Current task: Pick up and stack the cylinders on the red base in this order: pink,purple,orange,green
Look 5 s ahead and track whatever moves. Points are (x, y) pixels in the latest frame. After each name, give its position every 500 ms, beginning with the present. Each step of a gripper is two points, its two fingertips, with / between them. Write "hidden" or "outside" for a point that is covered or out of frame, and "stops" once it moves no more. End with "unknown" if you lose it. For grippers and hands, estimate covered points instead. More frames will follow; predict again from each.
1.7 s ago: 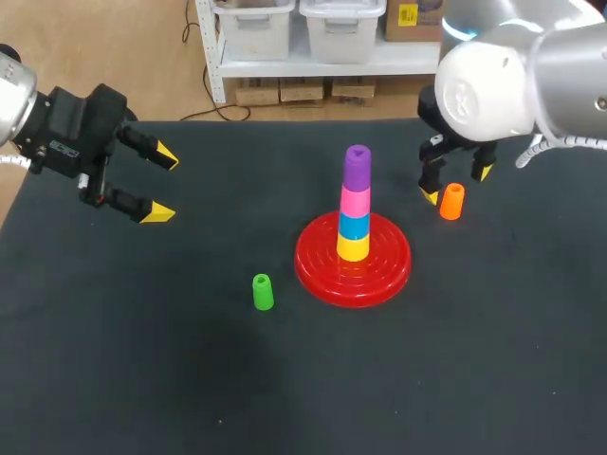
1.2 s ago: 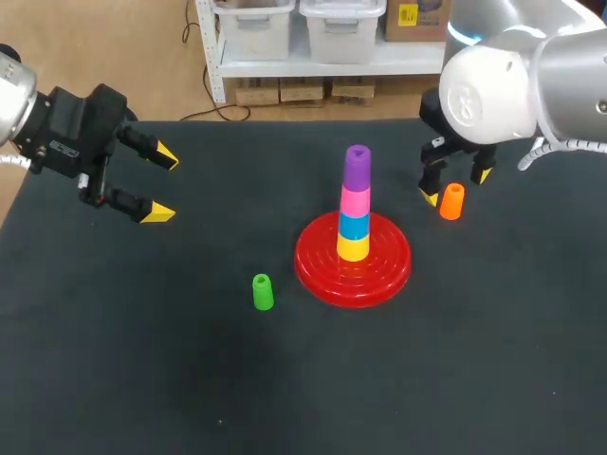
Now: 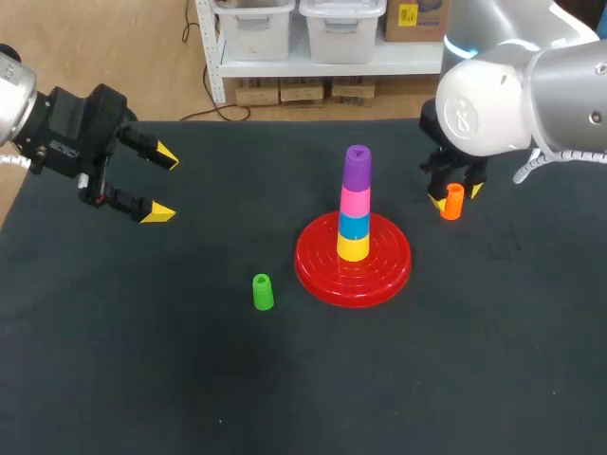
orange cylinder: (452, 202) (451, 202) (441, 150) (426, 106) (405, 107) (387, 117) (370, 123) (365, 126) (364, 127) (364, 130) (363, 135)
robot's right gripper: (442, 207)/(468, 196) (448, 206)/(463, 199) (452, 157)/(466, 150) (421, 111)/(434, 100) (403, 102)/(415, 88) (384, 122)/(392, 108) (369, 127)/(376, 112) (367, 131)/(374, 118) (364, 130)/(370, 116) (366, 136)/(372, 122) (363, 140)/(369, 125)

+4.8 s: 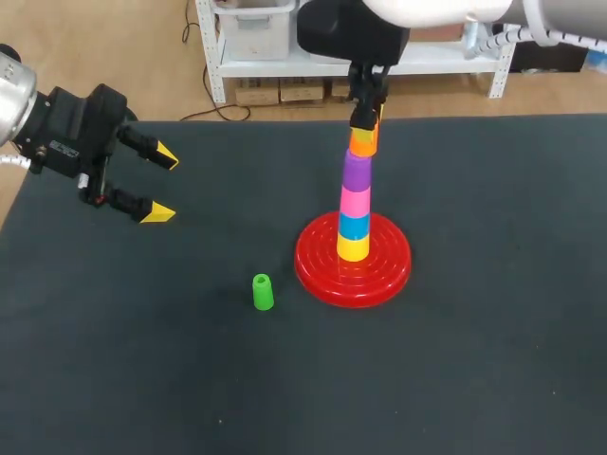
robot's right gripper: (366, 139)/(371, 124) (362, 142)/(368, 127) (360, 138)/(366, 123) (364, 142)/(370, 128) (362, 140)/(368, 125) (362, 146)/(368, 130) (362, 144)/(368, 129) (360, 147)/(365, 134) (358, 144)/(364, 129) (340, 147)/(352, 103) (303, 176)/(308, 131)

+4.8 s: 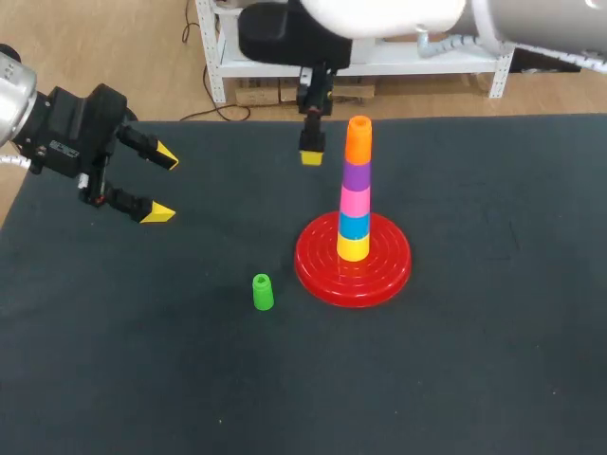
robot's right gripper: (314, 159)/(320, 112) (292, 191)/(298, 148) (283, 217)/(292, 178) (277, 245)/(289, 206) (277, 258)/(288, 217) (266, 284)/(274, 242) (261, 295)/(270, 252) (262, 309)/(270, 264) (259, 310)/(268, 266) (259, 307)/(267, 268) (262, 292)/(265, 279)

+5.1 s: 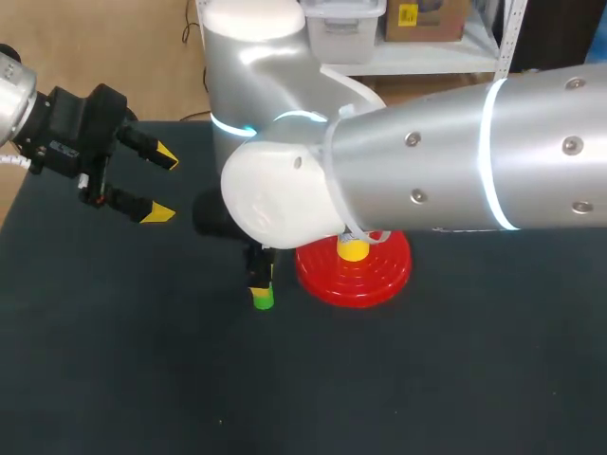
green cylinder: (263, 291) (273, 247) (298, 158) (330, 125) (362, 93) (367, 92) (365, 100) (362, 108) stops
robot's right gripper: (262, 292)/(265, 279) (271, 255)/(274, 243) (297, 141)/(301, 127) (330, 63)/(335, 48) (365, 82)/(371, 68) (367, 90)/(372, 78) (367, 100)/(372, 88) (363, 108)/(367, 96) stops

